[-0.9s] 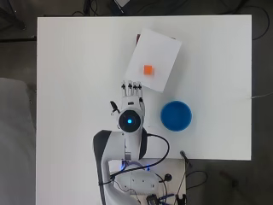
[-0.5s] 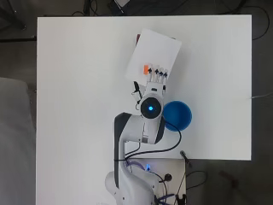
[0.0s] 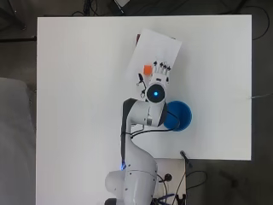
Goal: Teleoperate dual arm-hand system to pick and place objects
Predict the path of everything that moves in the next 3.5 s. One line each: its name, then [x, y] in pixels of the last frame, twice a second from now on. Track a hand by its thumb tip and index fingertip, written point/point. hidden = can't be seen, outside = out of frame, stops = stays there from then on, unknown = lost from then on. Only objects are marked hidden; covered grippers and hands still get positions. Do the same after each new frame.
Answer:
orange cube: [148, 70] [148, 70] [148, 70] [167, 87] [182, 101] hidden hidden hidden
five-fingered robot hand: [139, 74]/[155, 61] [136, 76]/[152, 61] [145, 74]/[153, 67] [164, 91]/[172, 84] [176, 104]/[185, 96] [164, 101]/[176, 88] [153, 97]/[167, 80] [145, 95]/[162, 75]

